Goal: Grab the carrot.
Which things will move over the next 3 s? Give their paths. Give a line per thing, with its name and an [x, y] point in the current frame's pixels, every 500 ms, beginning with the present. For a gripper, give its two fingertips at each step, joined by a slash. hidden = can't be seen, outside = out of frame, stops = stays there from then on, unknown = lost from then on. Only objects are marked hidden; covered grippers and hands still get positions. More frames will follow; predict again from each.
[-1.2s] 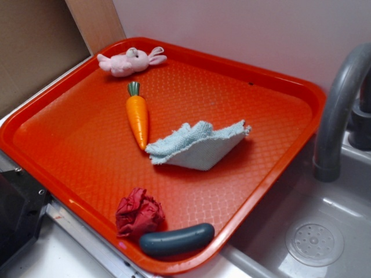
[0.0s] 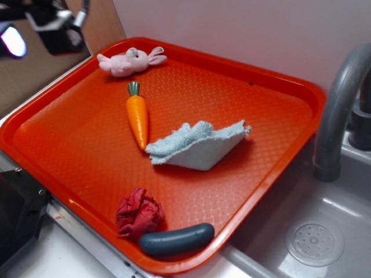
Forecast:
orange toy carrot: [137, 115] [138, 116] [138, 116] [135, 112] [115, 92] [96, 72] [85, 60]
robot's right gripper: [31, 41]/[78, 33] [87, 63]/[132, 58] [123, 90]/[165, 90] [134, 88]/[172, 88] [141, 93]/[160, 93] [131, 71]/[148, 73] [120, 11]/[138, 11]

